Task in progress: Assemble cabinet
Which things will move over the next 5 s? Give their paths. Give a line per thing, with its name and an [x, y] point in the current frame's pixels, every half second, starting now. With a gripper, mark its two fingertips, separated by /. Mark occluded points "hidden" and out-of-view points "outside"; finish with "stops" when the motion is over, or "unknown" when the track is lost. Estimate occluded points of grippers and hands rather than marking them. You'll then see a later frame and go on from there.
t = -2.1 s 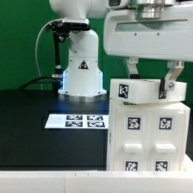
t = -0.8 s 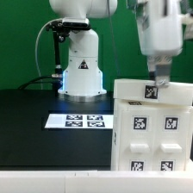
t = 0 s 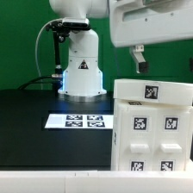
gripper: [145, 72]/outside [139, 73]/[191, 71] [140, 78]/[177, 76] [144, 81]/[169, 78] [146, 84]/[172, 82] [153, 82]/[165, 82] [154, 77]/[154, 77] [157, 67]/[166, 67] [137, 79]/[173, 77] [133, 91]/[174, 89] [137, 90]/[170, 91]

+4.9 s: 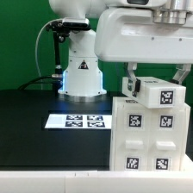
white cabinet body with doors: [149, 138] [152, 138] [153, 138] [153, 139] stops
gripper: [136, 91]/[171, 90] [137, 89]/[172, 92] [137, 87]/[169, 93] [143, 87]/[159, 93] [145, 89]/[146, 93] [144, 84]/[155, 90] [138, 76]/[172, 79] [136, 75]/[187, 77] [134, 75]/[184, 76] [135, 75]/[178, 74] [143, 76]/[172, 73]

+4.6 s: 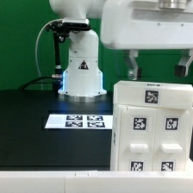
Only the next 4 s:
gripper: [138, 78]/[177, 76] [143, 76]/[171, 73] [149, 88]/[160, 82] [142, 95]/[156, 91] [137, 93]/[161, 92] [135, 91]/[170, 94] [138, 90]/[170, 96] [145, 90]/[167, 96] [151, 91]/[160, 97]

